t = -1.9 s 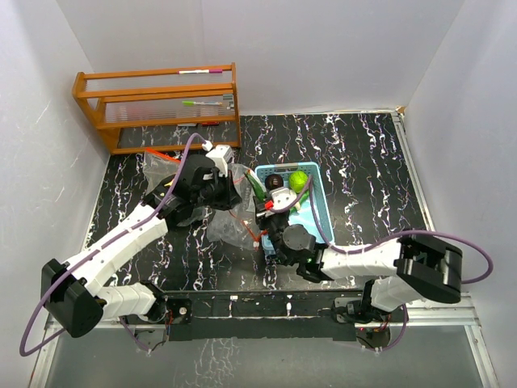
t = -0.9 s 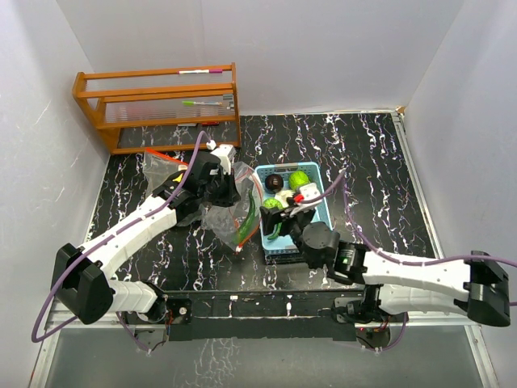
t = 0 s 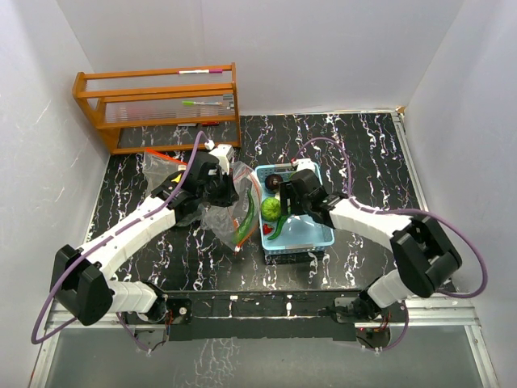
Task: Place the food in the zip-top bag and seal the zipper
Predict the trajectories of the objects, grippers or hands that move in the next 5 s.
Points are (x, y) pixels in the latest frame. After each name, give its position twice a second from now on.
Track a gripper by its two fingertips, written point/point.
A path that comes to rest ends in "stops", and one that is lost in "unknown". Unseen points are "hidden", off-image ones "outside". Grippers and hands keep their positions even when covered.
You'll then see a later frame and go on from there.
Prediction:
clear zip-top bag with red zipper: (233, 207) (233, 207) (233, 207) (233, 207) (234, 207) (239, 211) (245, 209) (247, 208) (249, 206) (250, 201) (252, 197)
light blue plastic basket: (294, 209) (294, 208) (297, 209) (300, 211) (302, 212) stops
green cucumber: (246, 219) (246, 219) (246, 219) (246, 218) (248, 219) (252, 224) (256, 226) (260, 226) (263, 226) (263, 221) (265, 218)
long green chili pepper: (284, 221) (287, 221) (288, 212) (289, 200) (274, 186) (257, 176) (257, 187) (265, 188) (267, 184) (264, 174) (269, 175)
white mushroom: (287, 199) (286, 197) (286, 187) (287, 175) (277, 168) (260, 164) (255, 181) (264, 185) (265, 183) (260, 171) (265, 174)
bright green round fruit: hidden hidden hidden (322, 107) (330, 107) (342, 105) stops
bumpy green custard apple: (271, 209) (271, 209) (274, 214) (278, 221) (280, 224) (280, 224) hidden hidden hidden hidden hidden
small red strawberry: (267, 229) (267, 229) (273, 233) (279, 238) (283, 240) (283, 240) hidden hidden hidden hidden hidden
robot's left gripper: (237, 197)/(238, 197) (236, 198)/(237, 198) (236, 198)/(237, 198) (235, 196)/(237, 197) (239, 197)/(240, 197) (248, 197)/(250, 197) (251, 195)/(252, 195) (258, 190)/(260, 190) (263, 182)/(264, 181) (263, 185)/(264, 185) (265, 179)/(266, 178)
robot's right gripper: (283, 206)/(304, 203) (287, 208)/(304, 207) (300, 201)/(306, 201) (295, 185)/(300, 184) (272, 177)/(276, 175) (250, 172)/(255, 170) (250, 186)/(257, 184) (267, 195)/(274, 194) (262, 192)/(269, 191) (261, 178)/(268, 176) (264, 181)/(271, 179)

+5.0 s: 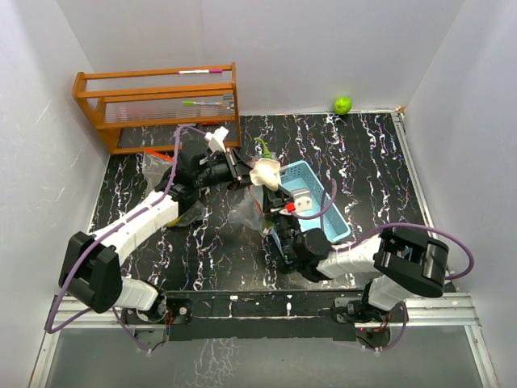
clear zip-top bag with red zipper: (252, 197) (249, 190) (250, 192) (252, 194) (253, 194) (254, 193) (256, 191) (243, 186) (237, 191) stops
green cucumber: (265, 218) (264, 213) (265, 214) (265, 215) (265, 215) (263, 216) (260, 217) (240, 208) (232, 207) stops
long green chili pepper: (269, 175) (273, 172) (274, 173) (274, 174) (274, 175) (263, 169) (249, 162) (236, 171) (232, 185) (233, 188) (237, 187)
white mushroom: (265, 174) (274, 180) (273, 199) (270, 209) (270, 210) (267, 205) (263, 198) (246, 199) (235, 205) (236, 206) (238, 208)
robot's left gripper: (265, 178)/(266, 177) (268, 173)/(268, 172) (268, 176)/(269, 175) (269, 177)/(269, 176) (268, 178)/(269, 177) (268, 177)/(269, 176) (244, 178)/(245, 178) (209, 165)/(211, 165) (224, 175)/(225, 175) (232, 176)/(233, 176) (235, 175)/(236, 175)
robot's right gripper: (265, 182)/(272, 180) (268, 186)/(278, 184) (254, 194)/(279, 184) (272, 190)/(286, 186) (278, 197)/(292, 193) (278, 210)/(283, 209) (274, 175)/(276, 175) (279, 177)/(281, 176) (268, 188)/(279, 184) (245, 179)/(250, 176) (230, 196)/(233, 194)

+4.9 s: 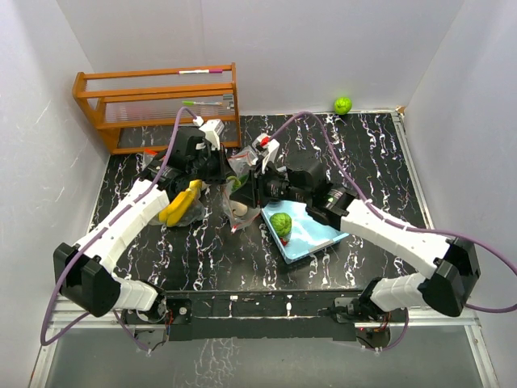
clear zip-top bag with red zipper: (241, 190) (237, 200) (236, 204) (239, 201) (237, 195) stops
green cucumber: (233, 205) (231, 218) (228, 226) (227, 223) (222, 210) stops
long green chili pepper: (237, 187) (237, 189) (237, 190) (237, 186) (238, 184) (242, 187) (246, 189) stops
white mushroom: (238, 207) (239, 217) (240, 224) (238, 223) (237, 210) (235, 211) stops
bright green round fruit: (343, 105) (343, 105) (343, 105) (343, 105) hidden hidden hidden (346, 105) (346, 107) (340, 112) (316, 125)
robot's left gripper: (235, 175)/(236, 175) (235, 182)/(236, 182) (232, 189)/(233, 189) (231, 185)/(232, 185) (232, 181)/(233, 181) (232, 183)/(234, 184) (231, 179)/(233, 179) stops
robot's right gripper: (230, 195)/(233, 193) (242, 179)/(246, 178) (239, 174)/(251, 168) (268, 140)/(294, 135) (310, 119)/(337, 123) (326, 116)/(350, 122) (334, 107)/(356, 115) (344, 103)/(363, 113) (345, 109)/(353, 114) (335, 118)/(342, 122) (317, 122)/(323, 123)

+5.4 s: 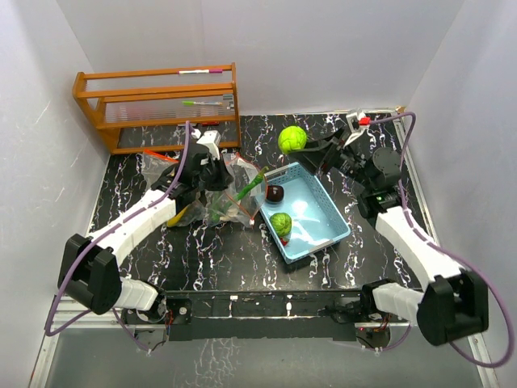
long green chili pepper: (248, 188) (247, 189) (244, 178) (243, 175) (245, 179) (237, 184) (228, 188) (227, 190) stops
bright green round fruit: (292, 141) (260, 185) (246, 179) (247, 180) (251, 199) (243, 204) (234, 208) (233, 209) stops
bumpy green custard apple: (280, 224) (280, 224) (280, 224) (280, 224) (280, 224) (281, 224) (281, 224) (282, 222) (283, 221) (285, 222) (284, 212)
robot's left gripper: (231, 178)/(233, 178) (236, 175)/(237, 175) (236, 177)/(238, 177) (237, 190)/(238, 190) (234, 181)/(236, 181) (226, 177)/(227, 177) (221, 177)/(223, 177) stops
robot's right gripper: (291, 151)/(298, 144) (255, 203)/(263, 195) (247, 191)/(260, 187) (227, 172)/(248, 164) (236, 196)/(255, 185) (256, 192)/(284, 182) (269, 222)/(297, 214) (271, 230)/(298, 224) (272, 204)/(299, 200) (275, 221)/(301, 218) (282, 220)/(301, 218)

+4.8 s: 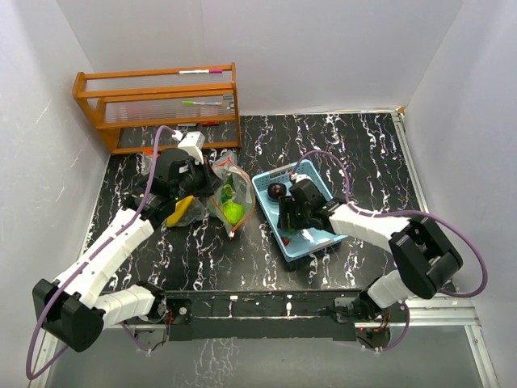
long green chili pepper: (228, 192) (229, 192) (229, 185) (230, 176) (227, 179) (233, 186) (232, 182) (231, 180) (232, 182) (234, 183) (237, 183)
bumpy green custard apple: (286, 223) (279, 191) (258, 184) (236, 176) (234, 173) (246, 199) (240, 197) (237, 197) (238, 201) (239, 203) (240, 205)
dark purple plum: (277, 192) hidden hidden hidden hidden (276, 193) (276, 193) (274, 191) (279, 190) (272, 183) (245, 192)
robot's left gripper: (221, 181)/(223, 181) (222, 181)/(223, 181) (224, 181)/(225, 181) (227, 184)/(229, 184) (232, 188)/(233, 188) (235, 187)/(236, 187) (220, 179)/(221, 179) (220, 175)/(221, 175) (221, 179)/(223, 179) (223, 178)/(225, 178) (226, 179)/(227, 179)
robot's right gripper: (281, 225)/(299, 223) (272, 202)/(288, 193) (238, 222)/(248, 208) (230, 186)/(248, 178) (225, 180)/(250, 170) (239, 178)/(266, 165) (276, 184)/(304, 182) (265, 196)/(290, 194) (271, 193)/(288, 191) (271, 176)/(285, 167) (237, 200)/(246, 188)

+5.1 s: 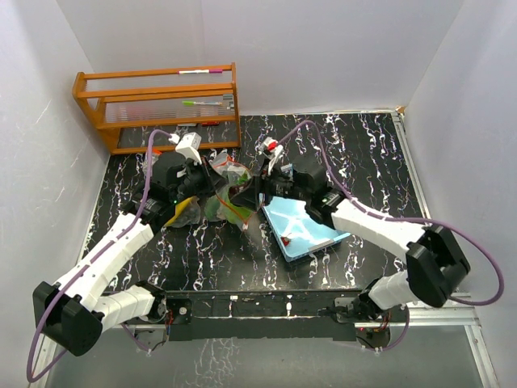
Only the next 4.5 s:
clear zip-top bag with red zipper: (229, 192) (225, 199) (232, 204) (236, 204) (236, 200) (235, 196) (233, 195) stops
green cucumber: (212, 208) (205, 216) (213, 221) (215, 222) (214, 219) (214, 214) stops
long green chili pepper: (238, 183) (233, 189) (239, 195) (243, 194) (244, 190) (243, 186) stops
white mushroom: (221, 212) (215, 217) (223, 226) (225, 227) (224, 223) (223, 218) (221, 218) stops
bright green round fruit: (234, 212) (231, 213) (238, 219) (241, 220) (239, 217) (239, 212) (237, 212) stops
bumpy green custard apple: (241, 206) (238, 204) (248, 207) (251, 207) (250, 203) (249, 200) stops
dark purple plum: (238, 194) (236, 184) (246, 188) (249, 190) (247, 187) (245, 185) stops
small red strawberry: (286, 240) (286, 240) (286, 240) (286, 240) hidden hidden hidden (275, 221) hidden hidden
robot's left gripper: (227, 180)/(228, 180) (232, 189)/(233, 189) (237, 188)/(238, 188) (239, 185)/(240, 184) (236, 178)/(237, 177) (233, 178)/(234, 178) (231, 179)/(233, 179) stops
robot's right gripper: (232, 197)/(241, 186) (225, 183)/(240, 175) (233, 185)/(256, 171) (258, 184)/(285, 173) (282, 223)/(310, 217) (280, 243)/(303, 238) (276, 235)/(286, 232) (285, 225)/(291, 224) (274, 219)/(291, 213) (269, 221)/(281, 216)

